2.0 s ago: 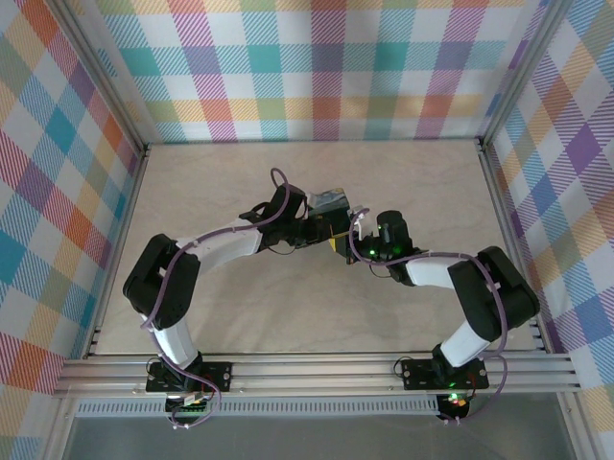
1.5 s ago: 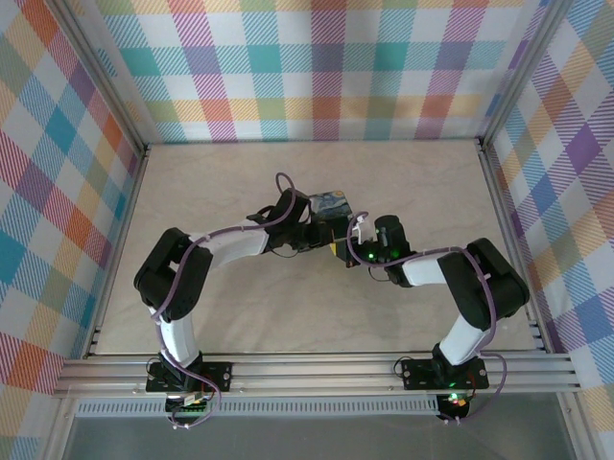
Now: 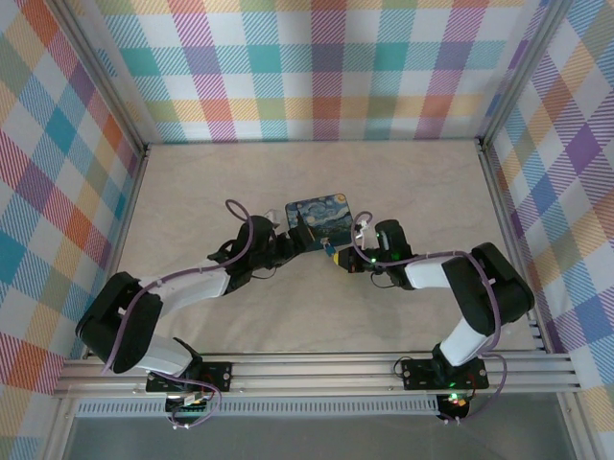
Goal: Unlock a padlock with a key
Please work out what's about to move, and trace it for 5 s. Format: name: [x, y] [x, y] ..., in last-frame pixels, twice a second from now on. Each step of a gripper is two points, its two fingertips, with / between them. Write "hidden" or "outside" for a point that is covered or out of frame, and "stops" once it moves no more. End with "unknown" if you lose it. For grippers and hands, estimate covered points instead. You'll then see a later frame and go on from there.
robot's left gripper: [297, 244]/[312, 235] [308, 246]/[318, 236] [313, 253]/[321, 243] [320, 255]/[327, 245] [324, 254]/[329, 247] [327, 251]/[330, 246] stops
robot's right gripper: [337, 254]/[337, 254] [335, 259]/[335, 259] [333, 258]/[334, 258] [332, 257]/[332, 258] [331, 257]/[331, 257] [331, 256]/[331, 256] [331, 252]/[336, 256] [343, 242]/[358, 245] [356, 230]/[386, 220] [351, 243]/[378, 217] [342, 271]/[355, 236]

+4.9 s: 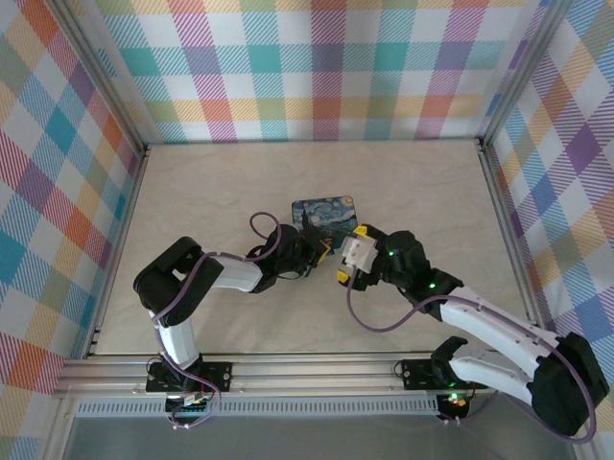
robot's right gripper: [342, 265]/[358, 231] [339, 279]/[345, 249] [336, 268]/[340, 252] [334, 260]/[338, 250] [335, 255]/[336, 252] [336, 252]/[336, 252] [335, 252]/[335, 252] [334, 254]/[334, 254] [333, 254]/[333, 254] [336, 256]/[336, 256] [340, 257]/[340, 257]

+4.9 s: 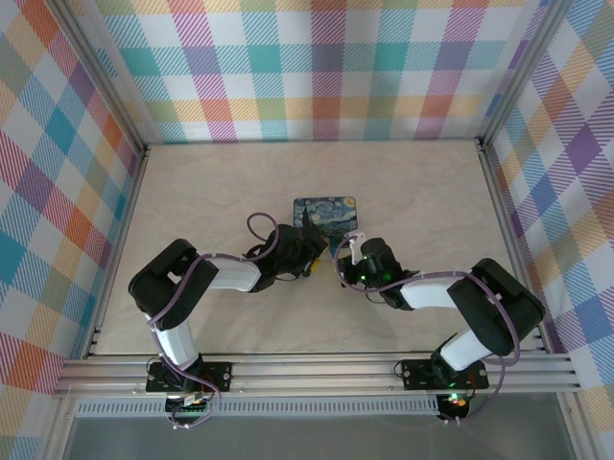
small blue padlock: [334, 247] [342, 247] [349, 246] [348, 248] [347, 248] [346, 249] [345, 250] [342, 251] hidden [333, 251] [333, 251]
small silver key: hidden hidden [351, 255] [348, 256] [347, 257] [346, 257] [345, 258] [342, 259] hidden [330, 257] [331, 257]
robot's left gripper: [321, 257]/[329, 244] [302, 246]/[314, 232] [288, 240]/[302, 225] [295, 228]/[309, 212] [301, 228]/[315, 213] [301, 232]/[315, 218] [296, 234]/[310, 219] [291, 234]/[304, 219] stops
robot's right gripper: [339, 258]/[339, 258] [349, 256]/[349, 256] [354, 253]/[354, 253] [357, 257]/[364, 258] [361, 247]/[376, 252] [352, 237]/[370, 242] [344, 234]/[361, 240] [339, 236]/[352, 238] [332, 237]/[345, 236] [330, 239]/[341, 239] [332, 243]/[340, 243]

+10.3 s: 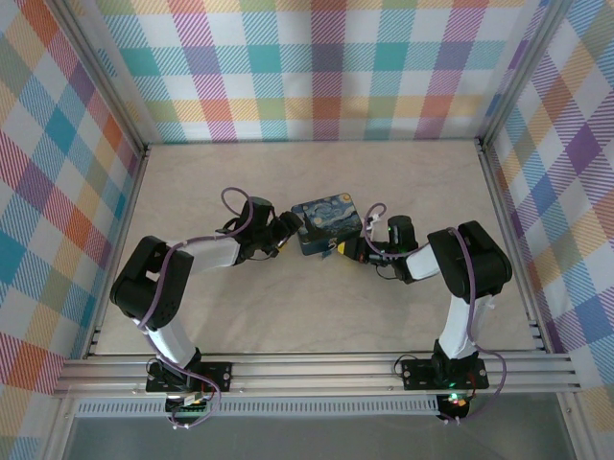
robot's left gripper: [287, 238]/[301, 223] [287, 238]/[301, 223] [287, 238]/[302, 223] [287, 238]/[301, 223] [287, 238]/[301, 223] [287, 238]/[301, 223] [287, 238]/[301, 223] [286, 238]/[301, 223] [286, 238]/[301, 223] [286, 238]/[301, 223] [277, 228]/[295, 215]
robot's right gripper: [340, 245]/[340, 245] [338, 242]/[343, 244] [333, 239]/[340, 240] [332, 236]/[339, 237] [330, 235]/[337, 235] [330, 232]/[337, 232] [331, 230]/[339, 231] [326, 232]/[332, 233] [329, 237]/[332, 238] [335, 234]/[341, 235] [337, 230]/[345, 232]

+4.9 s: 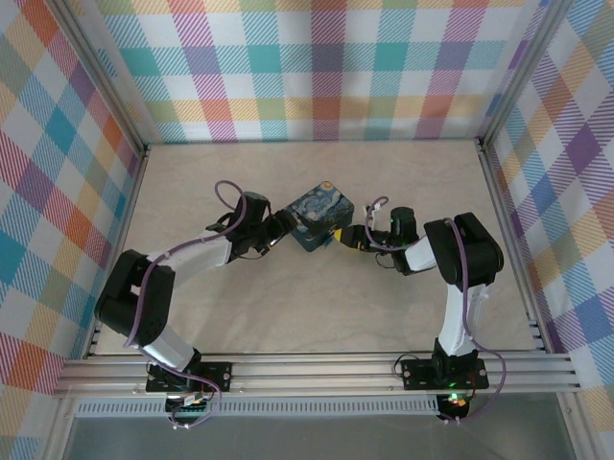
robot's left gripper: [278, 235]/[295, 222] [309, 200]/[325, 190] [317, 209]/[333, 199] stops

